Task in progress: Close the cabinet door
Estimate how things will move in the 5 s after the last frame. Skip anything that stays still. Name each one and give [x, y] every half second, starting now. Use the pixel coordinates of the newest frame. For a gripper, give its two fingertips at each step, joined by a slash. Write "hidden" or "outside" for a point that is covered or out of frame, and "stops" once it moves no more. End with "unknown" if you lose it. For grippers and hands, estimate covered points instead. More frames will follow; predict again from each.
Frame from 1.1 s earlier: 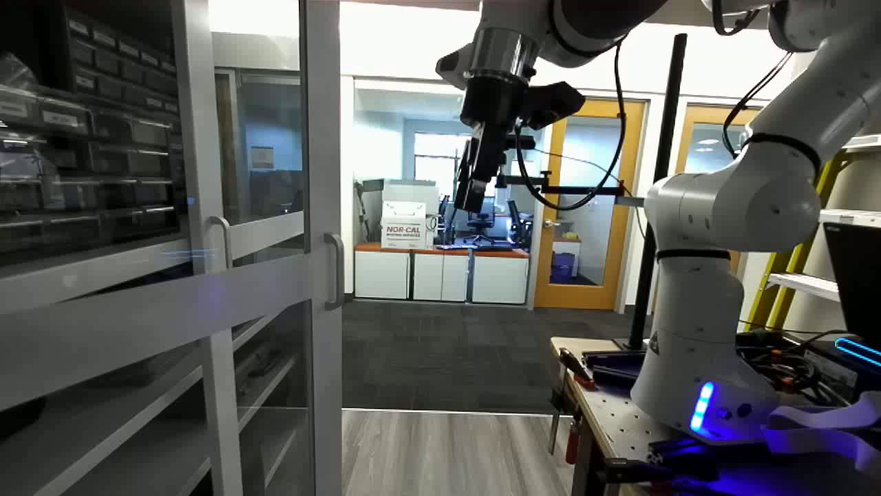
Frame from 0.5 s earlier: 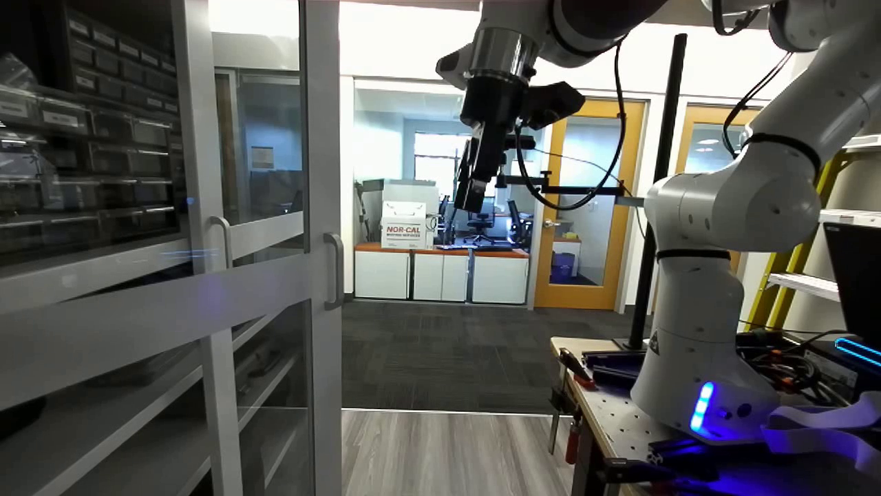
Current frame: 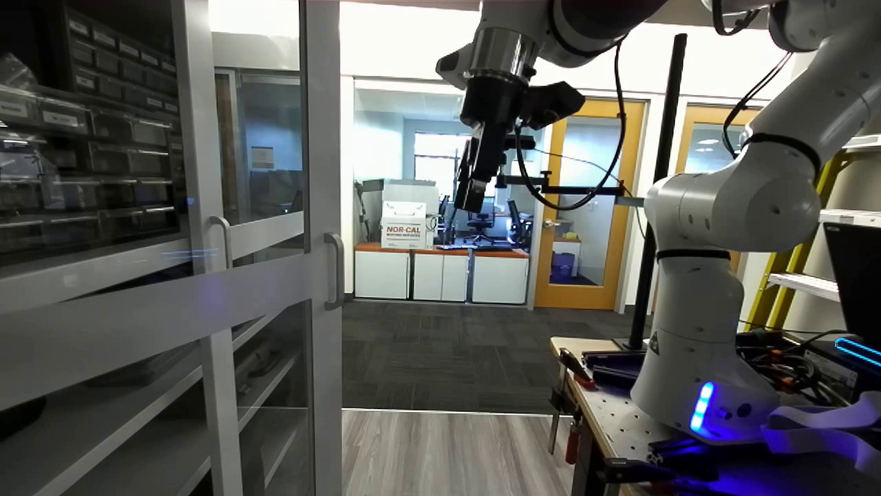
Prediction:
gripper: [459, 208]/[470, 211] [459, 208]/[470, 211] [459, 208]/[468, 211] [445, 213]/[442, 217] [415, 229]/[397, 236] [385, 237]/[357, 247] [362, 246]/[328, 256] [338, 256]/[314, 262] [331, 256]/[324, 257] [331, 256]/[325, 257] [316, 253]/[310, 255]

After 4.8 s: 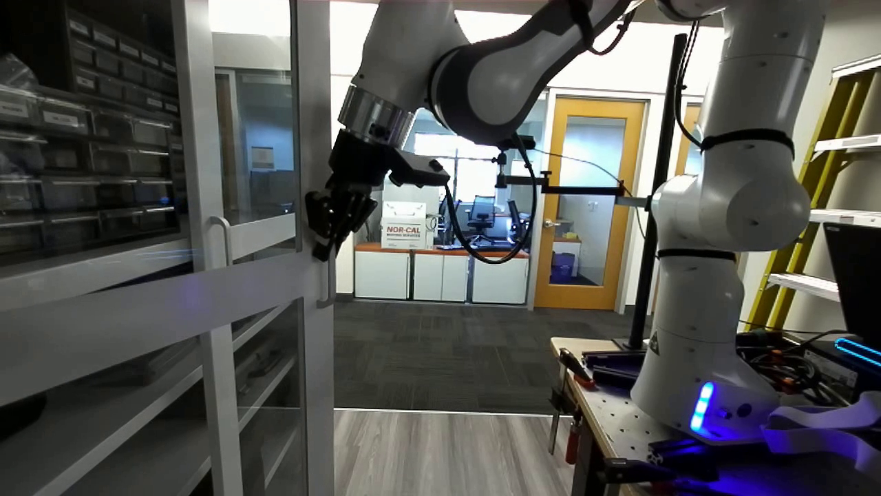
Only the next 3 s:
glass cabinet door with metal frame: [165, 254] [150, 254] [129, 255] [113, 256] stops
gripper: [326, 255]/[319, 256] [297, 250]/[290, 252] [257, 246]/[250, 248] [216, 242]/[209, 244] [197, 241]/[190, 243] [206, 233]/[184, 243] [239, 208]/[212, 222]

